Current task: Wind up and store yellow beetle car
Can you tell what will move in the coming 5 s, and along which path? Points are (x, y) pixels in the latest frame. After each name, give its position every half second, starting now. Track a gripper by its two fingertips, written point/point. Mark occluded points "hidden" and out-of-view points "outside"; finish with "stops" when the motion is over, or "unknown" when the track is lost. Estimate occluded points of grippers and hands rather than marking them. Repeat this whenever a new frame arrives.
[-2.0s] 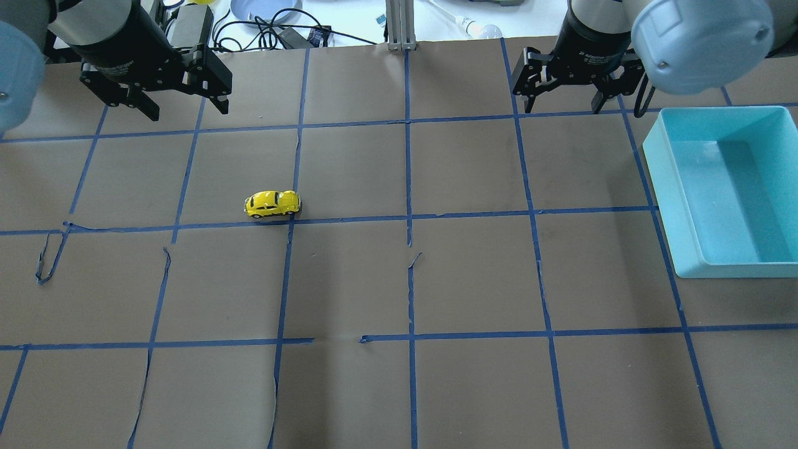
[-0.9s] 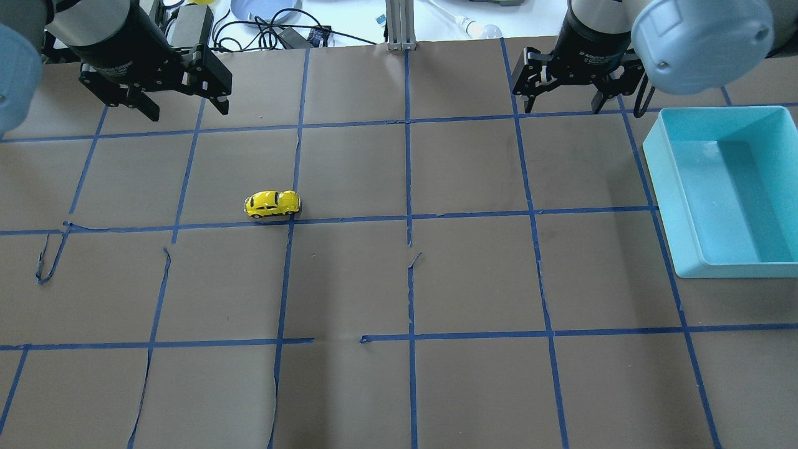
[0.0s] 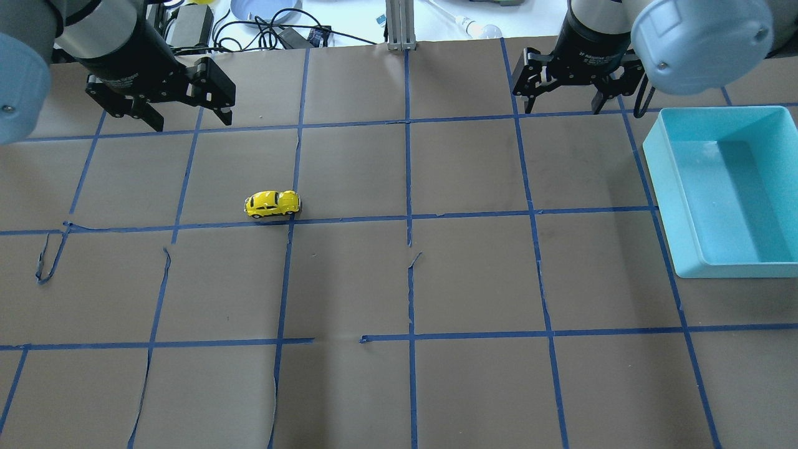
robot's left gripper: (165, 126)/(227, 120) (164, 126)/(226, 120) (167, 127)/(229, 122) (188, 137)/(240, 147) (222, 151)/(249, 179) (249, 168)/(256, 204) (266, 171)/(267, 208) (279, 172)/(275, 206) (273, 177)/(271, 210) (270, 185)/(273, 217) (270, 188)/(273, 216)

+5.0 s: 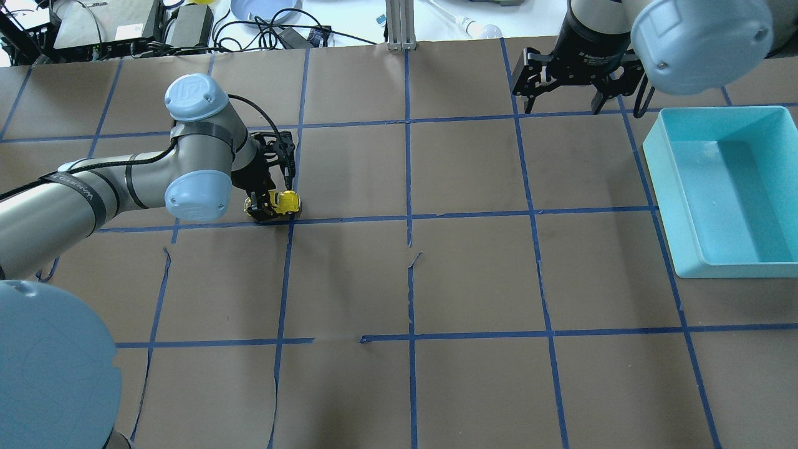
yellow beetle toy car: (272, 203) (268, 203) (265, 202) (262, 202) (264, 203) (265, 205) (255, 207) (237, 209) (218, 211) (249, 210) (298, 206)
robot's left gripper: (270, 188)/(273, 216) (270, 194)/(271, 215) (258, 194)/(258, 213) (254, 194)/(254, 211) (256, 195)/(255, 212) (259, 195)/(259, 213) (256, 197)/(255, 214) (239, 198)/(237, 216) (214, 203)/(212, 221) (202, 201)/(199, 221) (199, 186)/(195, 224)

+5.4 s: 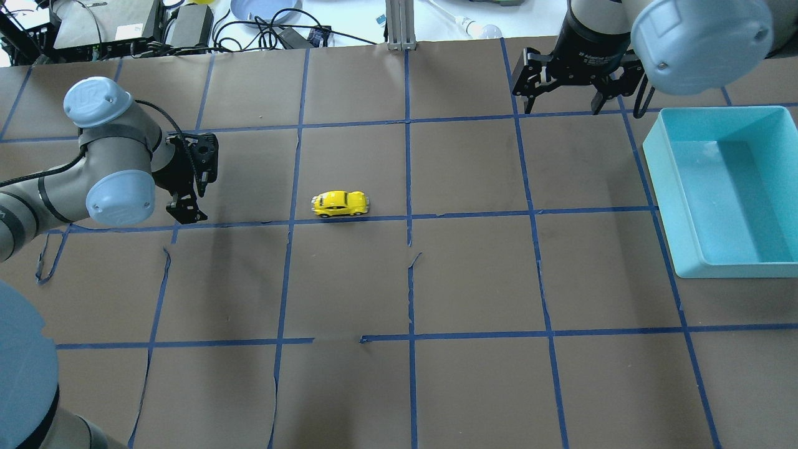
yellow beetle toy car: (340, 203) (489, 196) (614, 190) (625, 190) stops
robot's left gripper: (206, 179)/(205, 217) (238, 150)/(256, 185) (225, 121)/(273, 138) (213, 116)/(274, 118) (206, 122)/(270, 122) stops
robot's right gripper: (529, 109)/(591, 110) (529, 109)/(591, 110) (529, 109)/(591, 110) (530, 110)/(591, 111) (529, 114)/(590, 115) (528, 117)/(588, 118) (524, 120)/(585, 121) (530, 136)/(589, 134) (592, 165)/(639, 148) (633, 201)/(656, 170) (634, 194)/(642, 155)

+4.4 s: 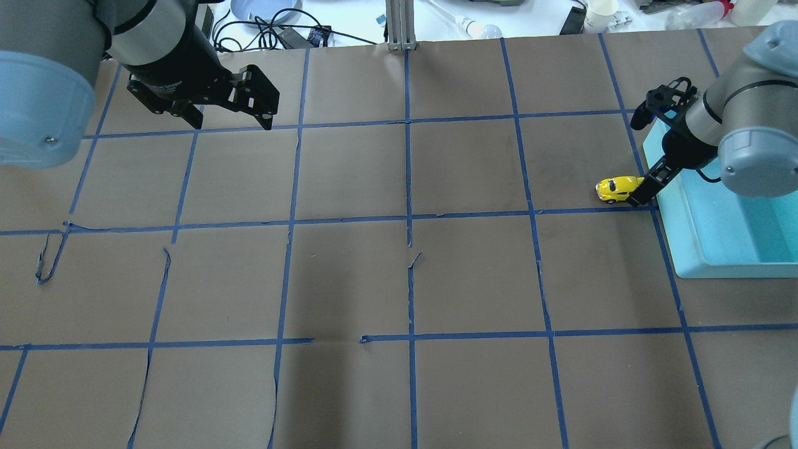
yellow beetle toy car: (625, 190) (625, 190) (625, 189) (624, 183) (620, 151) (659, 111) (746, 133) (734, 179) (724, 200) stops
robot's right gripper: (632, 199)/(658, 171) (634, 195)/(644, 157) (626, 197)/(631, 159) (621, 197)/(624, 172) (602, 176)/(603, 157) (651, 118)/(649, 97) (744, 141)/(742, 121) (736, 189)/(733, 169) (723, 207)/(720, 187) (738, 209)/(733, 170) (786, 165)/(789, 118)

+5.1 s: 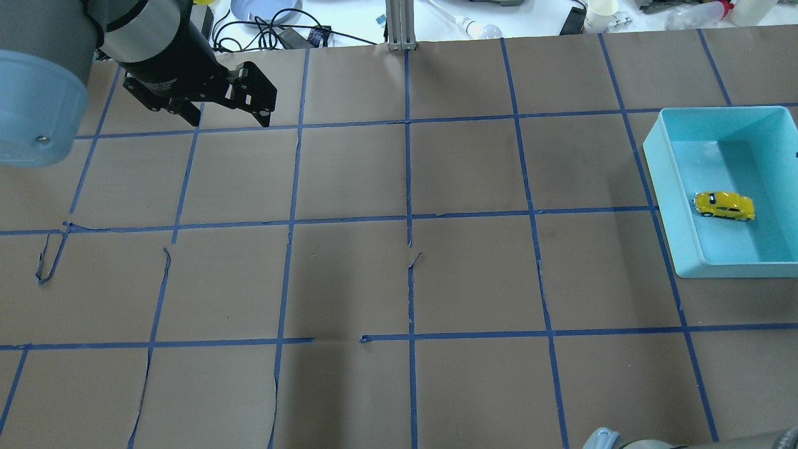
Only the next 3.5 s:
robot's right gripper: outside outside (723, 119)/(770, 89) (604, 119)/(669, 103) (549, 110)/(616, 101) (543, 94)/(609, 90) stops

